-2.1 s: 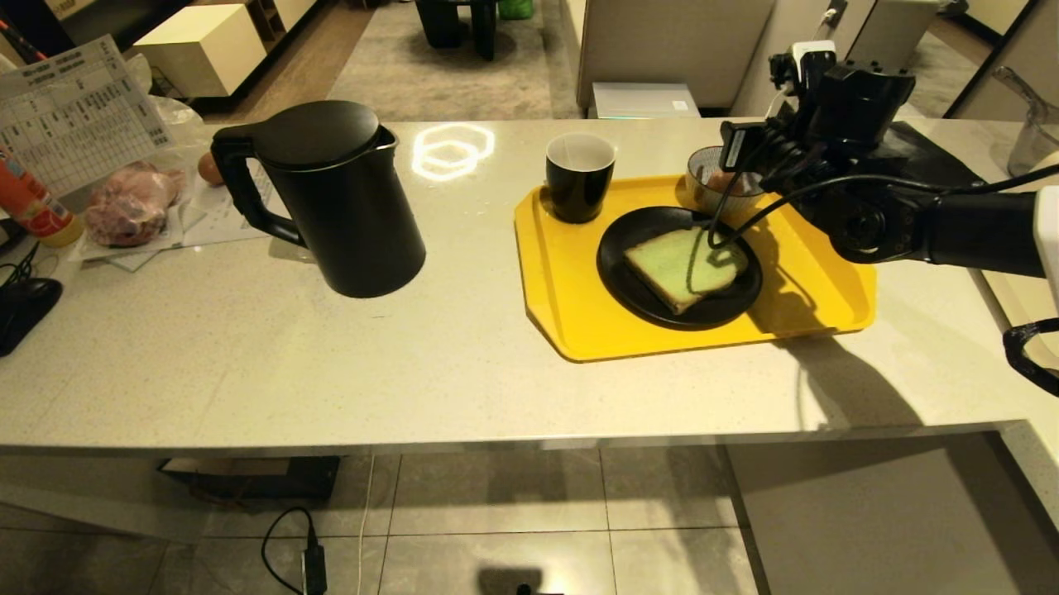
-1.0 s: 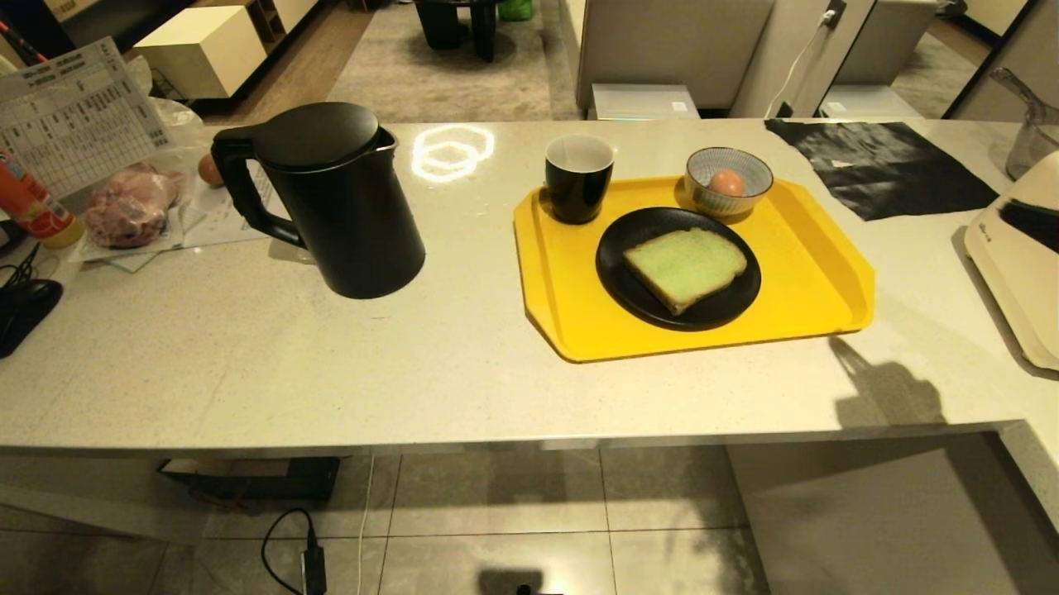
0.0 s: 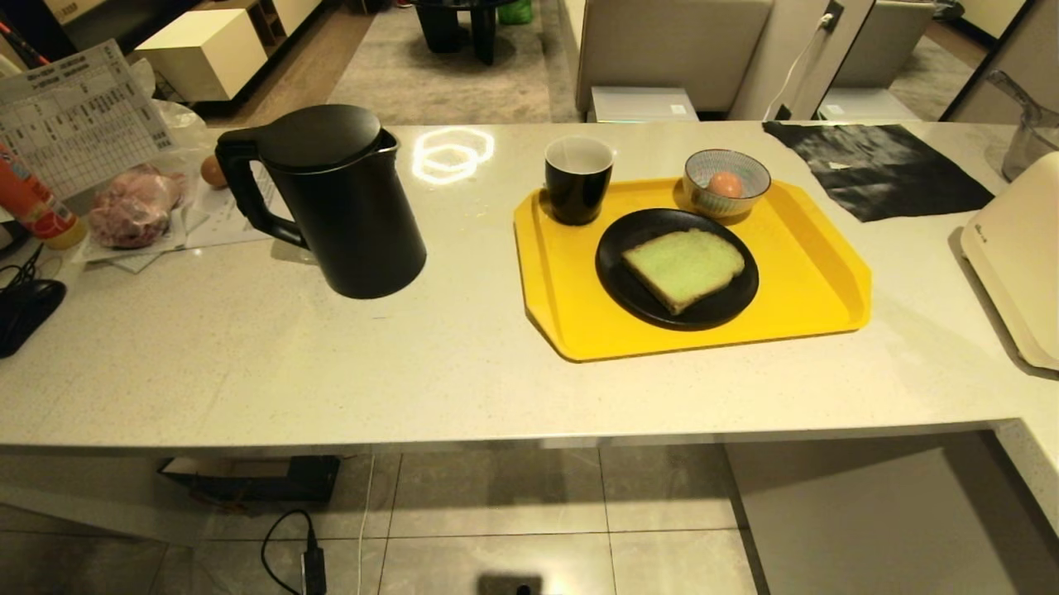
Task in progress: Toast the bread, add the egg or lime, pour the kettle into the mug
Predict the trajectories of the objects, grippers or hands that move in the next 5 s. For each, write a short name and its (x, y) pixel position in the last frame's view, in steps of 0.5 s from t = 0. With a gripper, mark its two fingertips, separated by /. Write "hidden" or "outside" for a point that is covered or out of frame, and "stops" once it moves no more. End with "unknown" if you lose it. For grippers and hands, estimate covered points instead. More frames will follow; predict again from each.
black electric kettle: (339, 198) (339, 198) (339, 198) (339, 198) (339, 198) (339, 198) (339, 198) (340, 198) (342, 197) (347, 195) (364, 189)
robot's left gripper: outside outside outside outside (105, 359)/(107, 358) (179, 288)/(190, 289) (122, 252)/(193, 259) (139, 190)/(226, 200) (173, 182)/(259, 192) (199, 172)/(282, 184) (223, 165)/(303, 178)

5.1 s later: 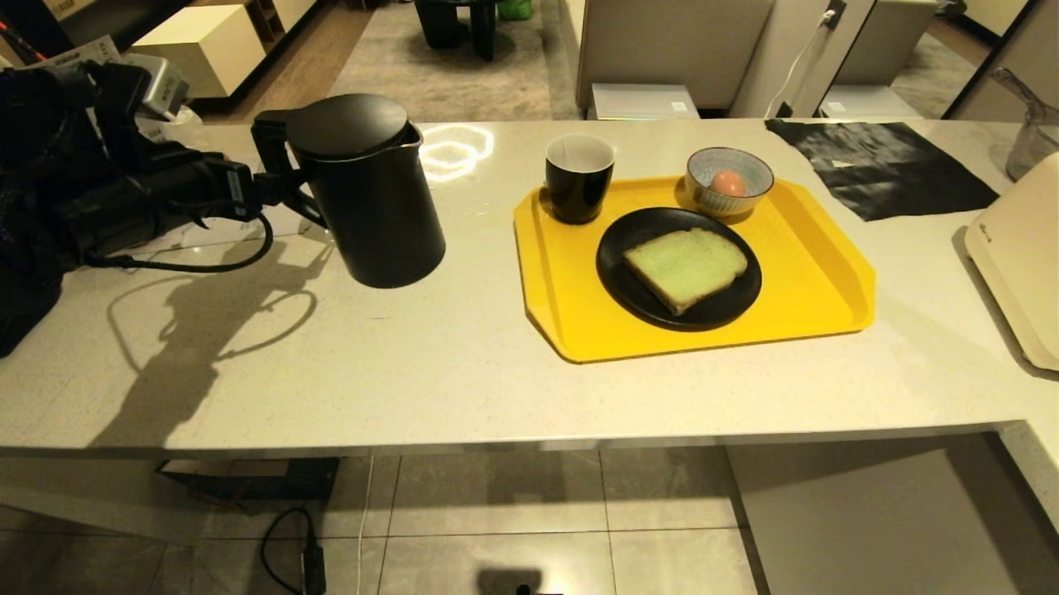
black electric kettle: (366, 188) (373, 188) (374, 188) (374, 188) (374, 188) (374, 188) (374, 188) (379, 188) (386, 188) (373, 182) (379, 140)
robot's left gripper: (227, 163)/(306, 177) (227, 170)/(300, 193) (170, 165)/(248, 195) (194, 152)/(265, 179) (224, 148)/(291, 172) (231, 132)/(298, 158) (247, 134)/(311, 161) (272, 129)/(334, 156) (303, 131)/(331, 144) (294, 128)/(311, 133) (297, 68)/(317, 73)

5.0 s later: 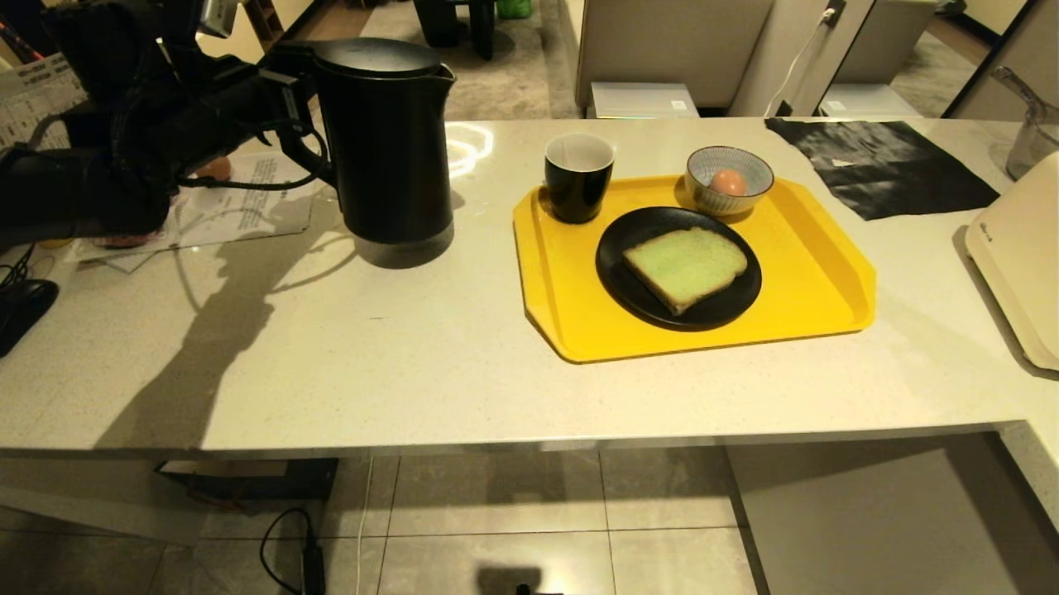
black electric kettle: (379, 140) (423, 156) (411, 132) (377, 84) (378, 87) (378, 89) (376, 90) (378, 94) (380, 97) (385, 101) (404, 102)
black mug with white interior: (577, 178) (577, 178) (577, 178) (577, 178) (577, 178) (577, 178) (577, 178) (577, 178) (580, 195) (587, 236) (587, 236)
round black plate: (678, 268) (678, 268) (678, 268) (678, 268) (678, 268) (678, 268) (678, 268) (678, 268) (687, 292) (707, 350) (707, 350)
slice of toast: (685, 268) (685, 268) (685, 268) (685, 268) (685, 268) (685, 268) (685, 268) (685, 268) (693, 292) (713, 352) (713, 352)
robot's left gripper: (297, 68)/(317, 73) (352, 66)/(373, 76) (328, 30)/(351, 41) outside outside outside outside outside outside/(298, 4) (282, 14)/(308, 20) (303, 21)/(327, 26)

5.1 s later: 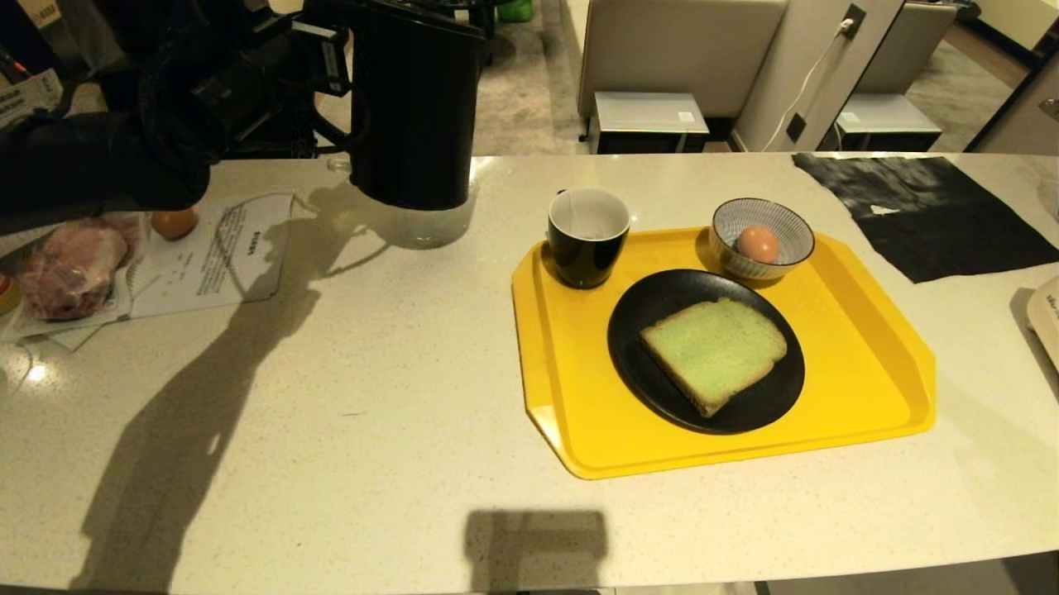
black electric kettle: (409, 102) (466, 113) (470, 124) (482, 124) (486, 135) (494, 145) (478, 166) (466, 185) (462, 199) (455, 193) (448, 187)
robot's left gripper: (314, 15)/(339, 20) (378, 17)/(402, 24) (396, 9)/(420, 22) outside/(435, 11) (430, 19)/(453, 36) (439, 27)/(461, 45) (431, 34)/(452, 55) (433, 75)/(450, 97) (433, 85)/(449, 107) (410, 90)/(424, 113) (425, 68)/(439, 92)

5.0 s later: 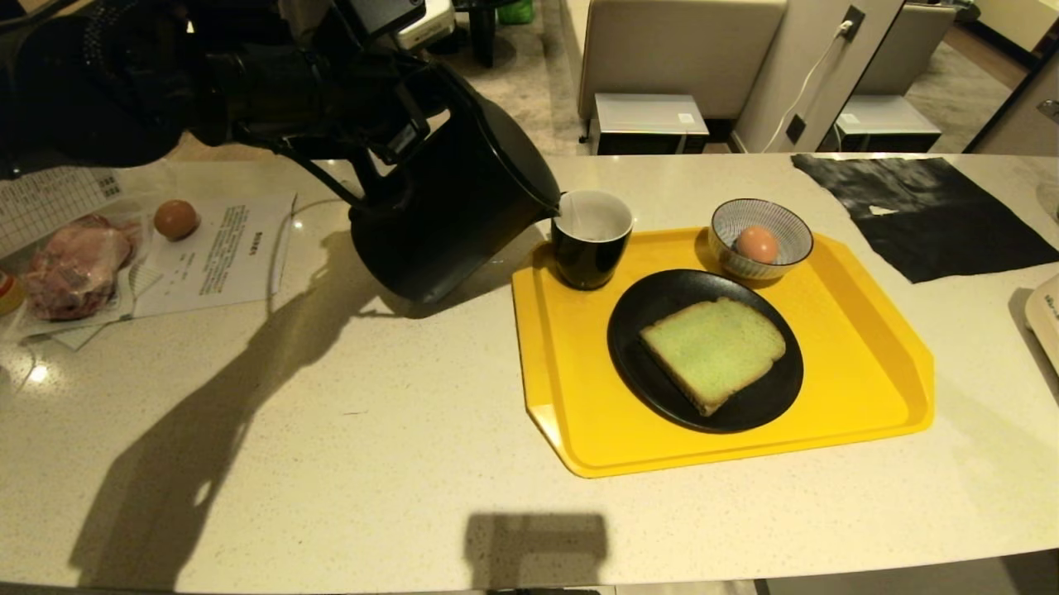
black electric kettle: (448, 187) (476, 181) (482, 185) (483, 191) (450, 170) (423, 145) (441, 140) (460, 135) (484, 144) (501, 159) (502, 167)
black mug with white interior: (589, 238) (595, 241) (601, 243) (608, 244) stops
robot's left gripper: (425, 68)/(439, 92) (449, 68)/(463, 92) (468, 78)/(479, 103) (453, 85)/(462, 111) (414, 57)/(424, 84) outside/(388, 22) outside outside/(432, 5) (451, 9)/(466, 34) (483, 30)/(495, 55) (492, 41)/(502, 66)

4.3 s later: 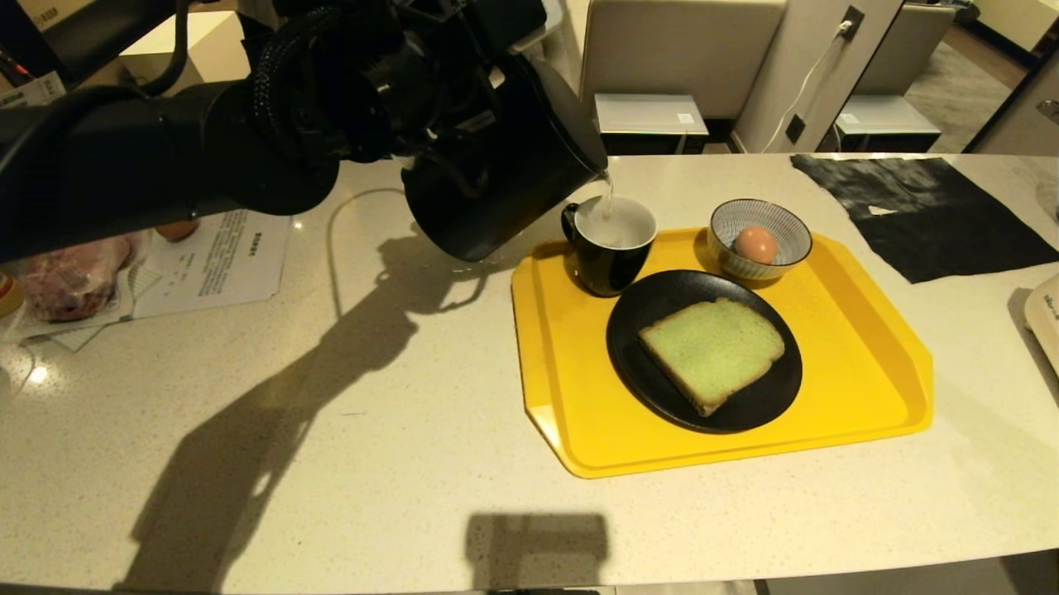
black electric kettle: (500, 155) (502, 164) (503, 172) (503, 178) (493, 175) (483, 172) (479, 158) (486, 149) (504, 149) (513, 152) (513, 158)
robot's left gripper: (471, 20)/(484, 45) (488, 38)/(499, 63) (494, 47)/(504, 73) (485, 50)/(494, 75) (479, 52)/(487, 78) (474, 40)/(482, 67) (468, 17)/(476, 45) (472, 4)/(481, 33) outside/(499, 25) outside/(516, 24) (514, 4)/(520, 35)

